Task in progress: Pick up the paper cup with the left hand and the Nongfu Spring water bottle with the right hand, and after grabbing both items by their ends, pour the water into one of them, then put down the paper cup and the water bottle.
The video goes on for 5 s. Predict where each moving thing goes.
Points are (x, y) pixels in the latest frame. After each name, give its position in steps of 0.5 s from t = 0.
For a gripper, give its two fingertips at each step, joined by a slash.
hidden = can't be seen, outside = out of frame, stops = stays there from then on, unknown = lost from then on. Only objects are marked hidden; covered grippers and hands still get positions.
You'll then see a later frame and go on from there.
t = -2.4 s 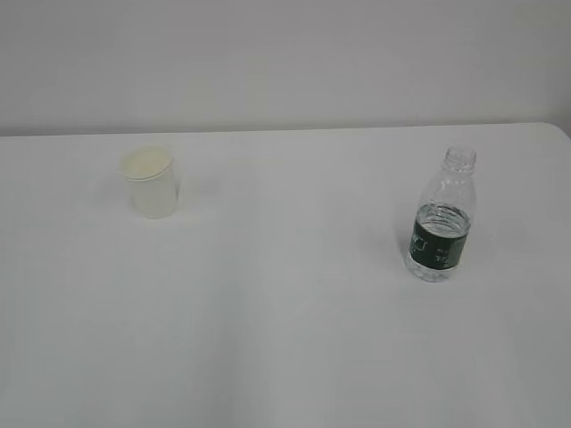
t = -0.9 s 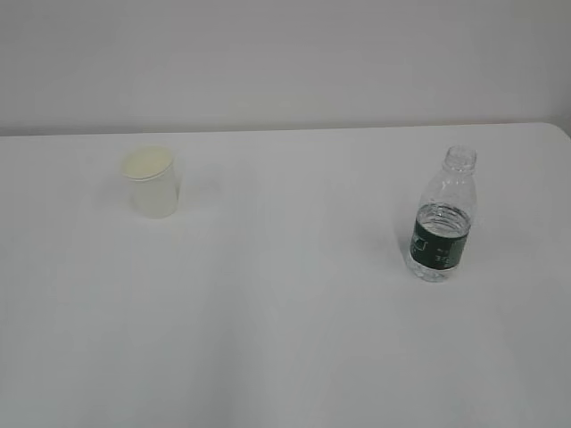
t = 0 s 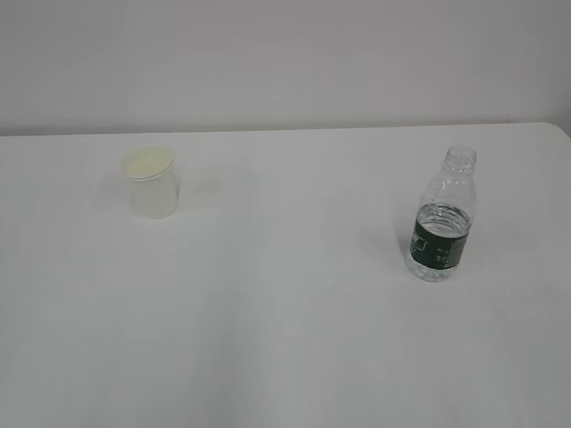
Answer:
robot's left gripper: outside outside outside outside outside outside outside outside outside outside/(12, 205) outside/(31, 257)
robot's right gripper: outside outside outside outside outside outside outside (559, 153)/outside (534, 112)/outside (500, 140)/(558, 128) (477, 218)/(529, 205)

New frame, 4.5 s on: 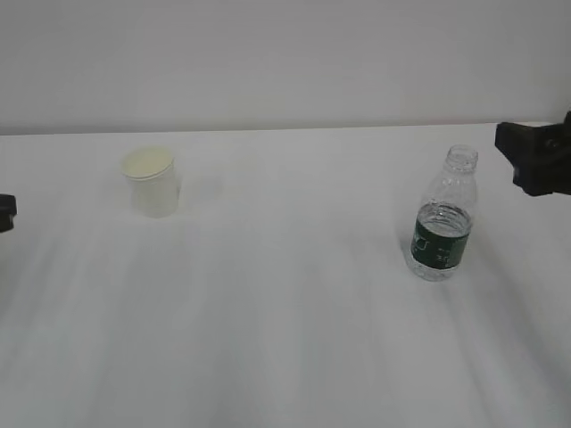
robot's left gripper: outside/(11, 202) outside/(29, 255) (10, 302)/(42, 309) (20, 264)/(51, 270) (37, 251)/(86, 264) (47, 241)/(96, 253) (56, 237)/(102, 247) stops
robot's right gripper: (501, 138)/(559, 125) (477, 218)/(530, 205) (475, 263)/(526, 248) (475, 263)/(526, 247) (475, 262)/(527, 246) (464, 295)/(512, 280) (447, 285)/(493, 270) (433, 284)/(480, 270) (424, 273)/(469, 262) (413, 260)/(457, 250) (406, 238)/(449, 228)

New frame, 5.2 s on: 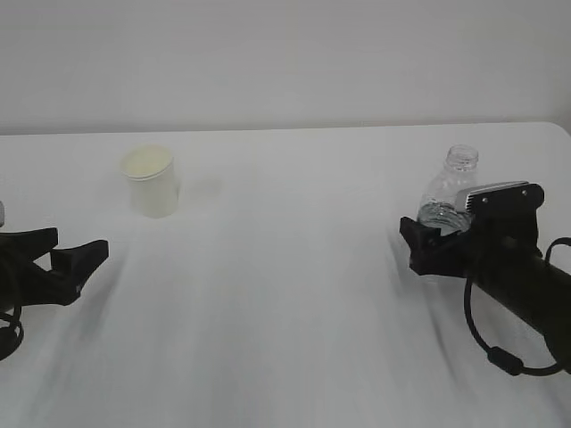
clear water bottle with green label: (444, 217) (443, 216) (444, 216) (445, 216) (442, 216) (440, 212) (442, 201) (452, 194) (472, 215) (485, 235) (485, 235)
robot's left gripper: (60, 238)/(101, 247) (60, 238)/(101, 247) (60, 238)/(101, 247) (60, 238)/(101, 247) (60, 238)/(101, 247) (60, 238)/(101, 247) (60, 238)/(101, 247) (60, 238)/(101, 247) (61, 238)/(101, 247) (67, 241)/(107, 250) (83, 225)/(120, 236)
robot's right gripper: (404, 228)/(447, 219) (403, 227)/(445, 218) (404, 231)/(445, 222) (404, 235)/(443, 226) (403, 234)/(437, 226) (400, 238)/(433, 227) (406, 226)/(439, 213) (404, 215)/(437, 200) (426, 241)/(462, 228) (437, 260)/(474, 247) (437, 260)/(474, 246)

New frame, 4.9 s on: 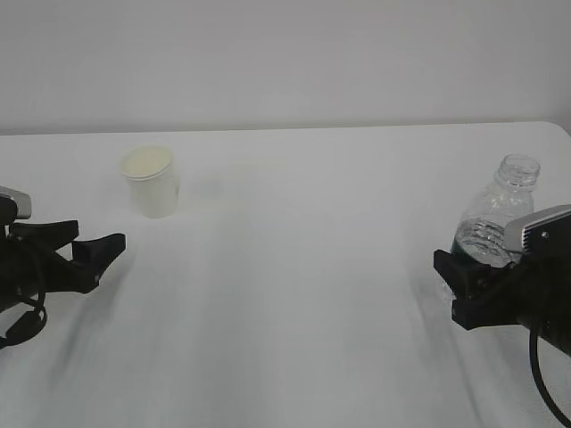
white paper cup: (151, 182) (151, 182) (151, 182) (152, 181) (158, 180) (160, 179) (159, 177) (157, 175) (163, 175) (163, 176) (167, 180)
robot's left gripper: (81, 230)/(119, 241) (94, 221)/(133, 231) (104, 206)/(143, 214) (124, 190)/(160, 198) (137, 185)/(171, 193) (140, 195)/(173, 202) (143, 188)/(176, 195) (146, 179)/(178, 186) (160, 177)/(191, 185) (162, 178)/(189, 185) (169, 182)/(194, 191)

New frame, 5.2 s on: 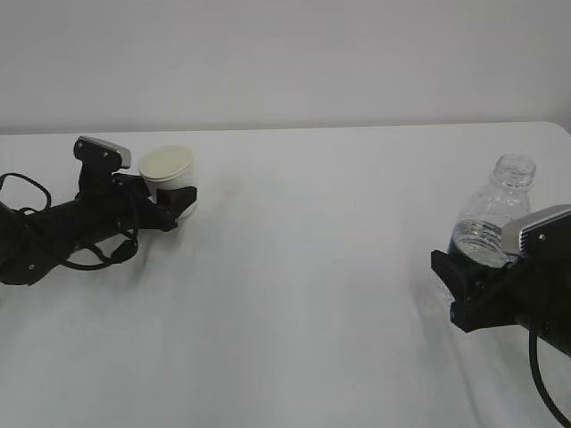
white paper cup: (169, 182) (155, 175) (164, 186) (181, 202) (208, 226) (248, 246) (279, 262) (283, 264) (286, 266) (295, 274) (305, 283)
clear water bottle with green label: (483, 235) (483, 235) (483, 235) (480, 237) (473, 240) (466, 245) (458, 249) (451, 245) (435, 224) (417, 219) (398, 214)
robot's left gripper: (166, 183)/(192, 192) (153, 174)/(180, 184) (155, 184)/(181, 196) (188, 199)/(207, 217) (217, 226)/(230, 250) (256, 245)/(268, 275) (290, 260)/(301, 296) (291, 261)/(302, 296) (291, 261)/(302, 296) (291, 261)/(302, 296) (294, 268)/(303, 306)
robot's right gripper: (434, 260)/(471, 245) (434, 260)/(471, 245) (434, 260)/(471, 245) (434, 260)/(471, 245) (425, 266)/(460, 248) (418, 270)/(452, 251) (411, 275)/(444, 254) (406, 275)/(438, 253) (391, 247)/(421, 224) (373, 238)/(399, 210) (365, 224)/(387, 192)

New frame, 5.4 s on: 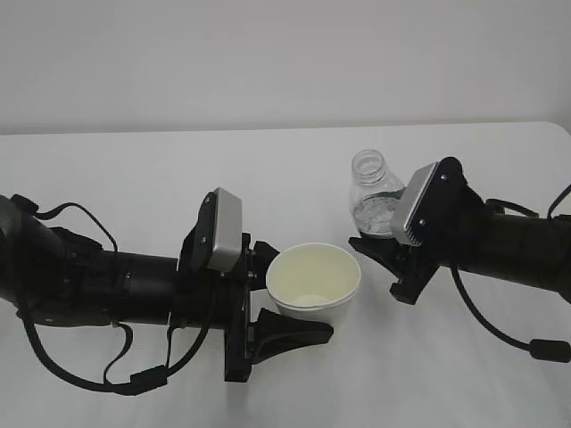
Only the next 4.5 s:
white paper cup: (312, 290) (313, 283) (311, 277) (311, 276) (311, 276) (312, 277) (312, 280) stops
clear water bottle with green label: (384, 210) (364, 197) (362, 184) (363, 175) (362, 177) (363, 179) (364, 174) (366, 170) stops
robot's left gripper: (319, 287)/(327, 330) (320, 281)/(329, 323) (318, 274)/(329, 314) (318, 273)/(329, 313) (318, 273)/(329, 313) (318, 274)/(329, 314) (320, 280)/(329, 322) stops
robot's right gripper: (356, 240)/(373, 206) (337, 229)/(351, 191) (338, 205)/(353, 166) (339, 194)/(354, 154) (341, 194)/(353, 153) (343, 193)/(353, 152) (347, 180)/(357, 139) (348, 174)/(357, 133) stops

